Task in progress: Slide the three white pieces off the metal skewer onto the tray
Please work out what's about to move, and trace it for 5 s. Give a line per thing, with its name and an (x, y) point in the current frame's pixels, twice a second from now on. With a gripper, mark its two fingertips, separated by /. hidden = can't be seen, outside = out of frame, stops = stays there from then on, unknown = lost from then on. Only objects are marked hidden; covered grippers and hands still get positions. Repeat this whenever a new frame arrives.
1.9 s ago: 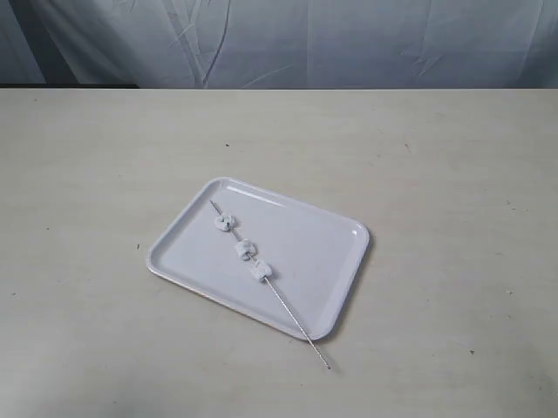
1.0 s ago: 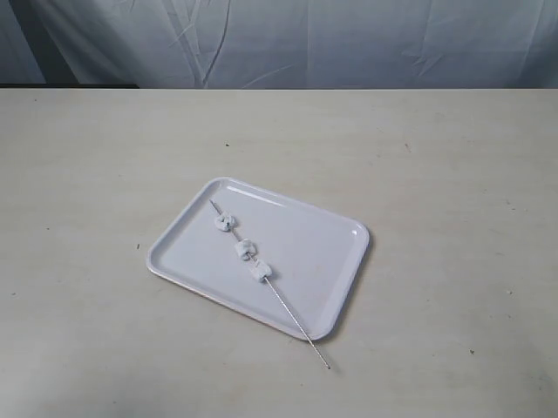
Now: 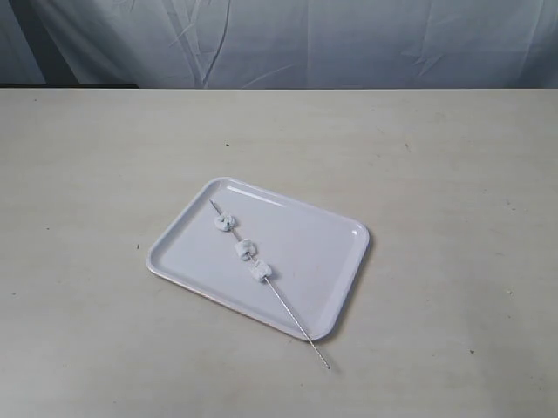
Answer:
robot's left gripper: outside outside outside (83, 14)/(84, 14) (155, 190)/(180, 191) (169, 204)/(194, 197) (172, 200)/(196, 191) stops
robot's right gripper: outside outside outside (537, 76)/(537, 76) (345, 265)/(374, 253) (314, 350)/(336, 327) (266, 307)/(290, 287) (272, 318)/(296, 299) (270, 312)/(294, 294) (270, 312)/(294, 294) (281, 309)/(286, 306)

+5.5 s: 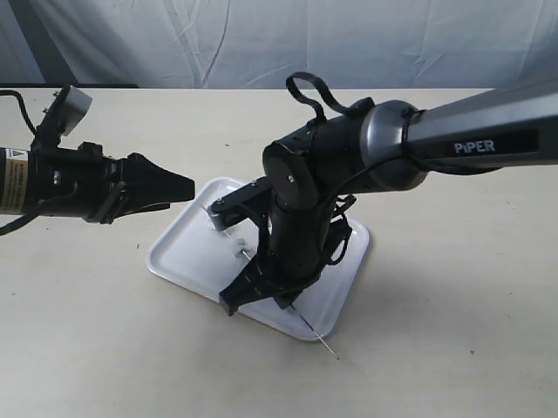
metal skewer: (270, 282) (311, 246) (329, 228) (315, 236) (303, 242) (294, 246) (293, 248) (298, 281) (299, 295) (297, 283) (295, 271)
soft white piece: (219, 224) (253, 167) (271, 132) (264, 133) (255, 138) (249, 141) (248, 140) (242, 142) (239, 159) (242, 198) (245, 238)
soft white piece: (240, 248) (278, 201) (297, 174) (288, 179) (277, 185) (269, 189) (270, 193) (279, 238) (283, 258) (281, 240) (280, 223)
soft white piece: hidden hidden (316, 206) (306, 215) (295, 221) (285, 226) (286, 230) (296, 277) (300, 298) (297, 282) (293, 265)
robot's left gripper: (173, 199)/(197, 189) (192, 180)/(209, 164) (222, 163)/(230, 135) (248, 154)/(256, 125) (249, 155)/(257, 126) (251, 144)/(253, 137) (252, 141)/(252, 139) (243, 118)/(243, 117) (216, 208)/(217, 207) (226, 246)/(229, 245) (240, 229)/(264, 220)
robot's right gripper: (279, 303)/(280, 302) (279, 261)/(280, 260) (347, 278)/(349, 277) (312, 276)/(314, 275) (298, 281)/(300, 280) (296, 283)/(298, 282) (296, 281)/(298, 281) (308, 349)/(310, 348) (317, 361)/(318, 360) (313, 356)/(315, 355) (305, 337)/(306, 336)

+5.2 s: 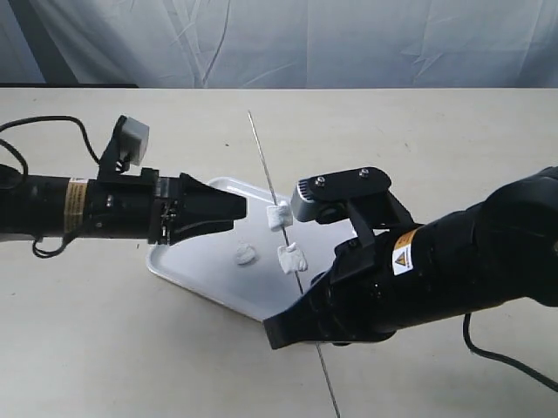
metal skewer: (295, 266) (286, 253) (274, 248) (259, 232) (260, 231) (260, 230) (261, 228) (262, 224) (276, 256) (297, 304) (299, 290)
soft white piece: (279, 216) (276, 200) (267, 192) (253, 174) (253, 175) (254, 177) (254, 176) (254, 173) (240, 173) (218, 175) hidden
soft white piece: (292, 259) (284, 243) (272, 237) (257, 221) (258, 222) (259, 224) (261, 225) (262, 225) (277, 259) (298, 309) (299, 296)
robot's left gripper: (239, 220)/(252, 207) (232, 182)/(242, 176) (255, 199)/(271, 197) (254, 187)/(270, 181) (260, 184)/(270, 178) (262, 187)/(269, 184) (263, 187)/(265, 186) (261, 180)/(262, 180) (257, 121)/(258, 120) (224, 159)/(226, 159) (232, 247)/(234, 246)
robot's right gripper: (298, 321)/(300, 320) (286, 299)/(288, 298) (272, 303)/(273, 303) (254, 290)/(255, 290) (255, 294)/(256, 294) (255, 290)/(257, 290) (257, 289)/(259, 289) (258, 298)/(259, 297) (278, 352)/(280, 351) (300, 388)/(302, 387) (294, 370)/(296, 369)

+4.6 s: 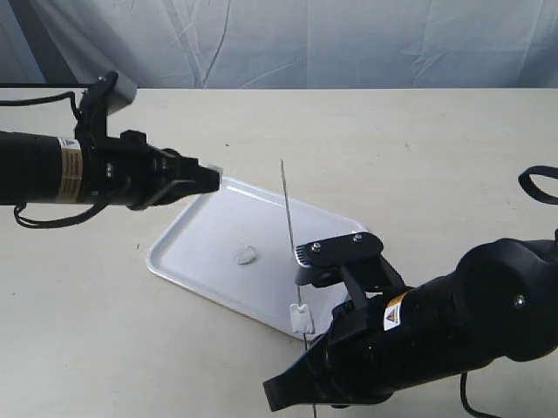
metal skewer: (302, 313) (298, 284) (300, 244) (315, 196) (325, 176) (308, 177) (305, 174) (303, 171) (303, 168) (304, 165) (306, 164)
soft white piece: (214, 176) hidden hidden (245, 219) stops
soft white piece: (302, 319) (298, 290) (299, 252) (315, 209) (325, 191) (308, 190) (306, 186) (305, 183) (305, 179) (305, 176) (306, 174)
robot's left gripper: (219, 185)/(222, 185) (238, 244)/(240, 244) (236, 252)/(256, 246) (265, 187)/(278, 183) (281, 160)/(293, 168) (297, 171)/(309, 182) (300, 175)/(309, 183) (314, 179)/(324, 186) (316, 175)/(326, 183) (304, 169)/(313, 177) (308, 173)/(309, 173)
robot's right gripper: (298, 383)/(300, 382) (292, 359)/(294, 358) (286, 318)/(288, 317) (315, 241)/(316, 241) (302, 251)/(303, 250) (294, 254)/(296, 253) (287, 252)/(289, 251) (284, 246)/(285, 246) (284, 246)/(285, 246) (285, 240)/(286, 239) (285, 239)/(287, 238)

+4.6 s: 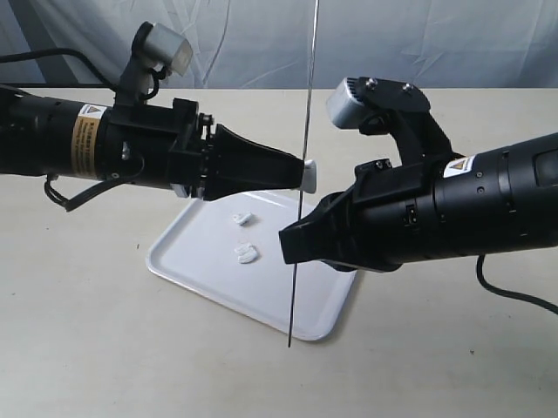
metal skewer: (304, 165) (307, 164) (299, 193) (286, 242) (281, 276) (291, 288) (301, 300) (307, 242) (304, 229) (296, 234) (293, 223)
soft white piece: (305, 176) (306, 173) (290, 158) (263, 134) (241, 115) (226, 105) (211, 95) (229, 193) (229, 232) (225, 237) (224, 238)
robot's left gripper: (304, 170)/(313, 176) (309, 173)/(309, 173) (310, 153)/(310, 153) (247, 113)/(248, 114) (245, 99)/(246, 99) (225, 71)/(226, 70) (205, 54)/(205, 53) (229, 200)/(230, 200) (227, 229)/(229, 229) (213, 230)/(232, 231) (195, 141)/(226, 146)
robot's right gripper: (285, 240)/(286, 239) (285, 239)/(287, 238) (286, 285)/(288, 285) (271, 330)/(273, 329) (279, 329)/(280, 329) (290, 326)/(292, 326) (311, 382)/(312, 382) (309, 302)/(310, 302) (312, 272)/(313, 272) (295, 263)/(296, 263) (306, 265)/(307, 264)

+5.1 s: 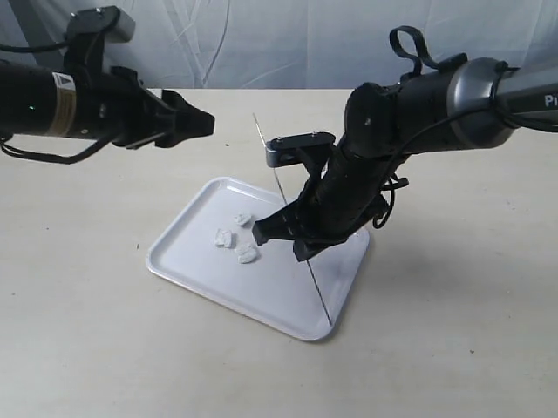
metal skewer: (292, 219) (292, 241) (292, 253) stops
robot's left gripper: (184, 119)/(216, 124) (133, 45)/(169, 48) outside outside outside outside outside outside outside outside outside
robot's right gripper: (299, 256)/(300, 255) (291, 276)/(306, 273) (310, 259)/(331, 250) (489, 137)/(489, 137) (502, 220)/(502, 220) outside outside outside outside outside outside

